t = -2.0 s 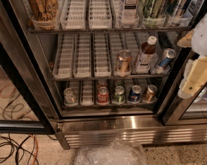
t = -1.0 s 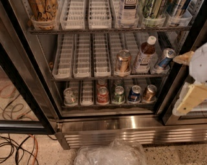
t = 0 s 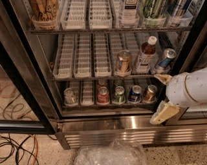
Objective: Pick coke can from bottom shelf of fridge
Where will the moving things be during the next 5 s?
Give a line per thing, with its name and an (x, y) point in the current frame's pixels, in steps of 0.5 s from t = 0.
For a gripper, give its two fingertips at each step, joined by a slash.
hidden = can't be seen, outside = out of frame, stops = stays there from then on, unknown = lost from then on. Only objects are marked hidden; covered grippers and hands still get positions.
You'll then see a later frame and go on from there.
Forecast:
robot gripper with yellow fingers: (151, 123)/(154, 76) (146, 125)/(153, 79) (130, 130)/(149, 89) (109, 137)/(138, 104) (104, 135)/(135, 104) (99, 135)/(132, 106) (97, 139)/(131, 113) (93, 138)/(126, 112) (95, 132)/(130, 113) (95, 134)/(128, 114) (95, 133)/(127, 114)

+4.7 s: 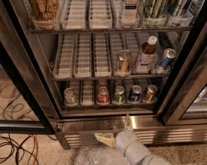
robot gripper with yellow fingers: (95, 135)/(128, 114) (95, 133)/(127, 114) (95, 125)/(126, 108) (95, 125)/(125, 108) (93, 123)/(124, 107) (92, 119)/(121, 105) (92, 116)/(120, 103) (94, 114)/(117, 103) (96, 112)/(114, 103) (95, 111)/(115, 103) (94, 108)/(114, 99)

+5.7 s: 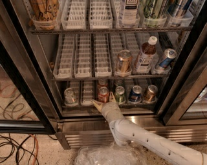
red coke can: (103, 95) (103, 95) (103, 95) (103, 95) (103, 96) (103, 95) (103, 94) (103, 93) (104, 93) (105, 100) (105, 106)
robot gripper with yellow fingers: (93, 101)/(111, 92) (94, 99)/(111, 91) (96, 96)/(110, 91) (96, 96)/(110, 91) (96, 97)/(110, 91) (96, 96)/(110, 91) (96, 95)/(110, 90) (96, 93)/(110, 88) (97, 94)/(112, 88) (98, 102)/(112, 94) (97, 109)/(112, 100)

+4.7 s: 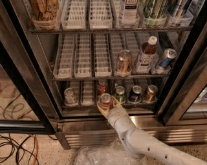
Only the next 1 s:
red coke can: (105, 102) (105, 107) (106, 109)
robot gripper with yellow fingers: (98, 104)/(113, 96) (97, 110)/(112, 100) (98, 113)/(113, 102)

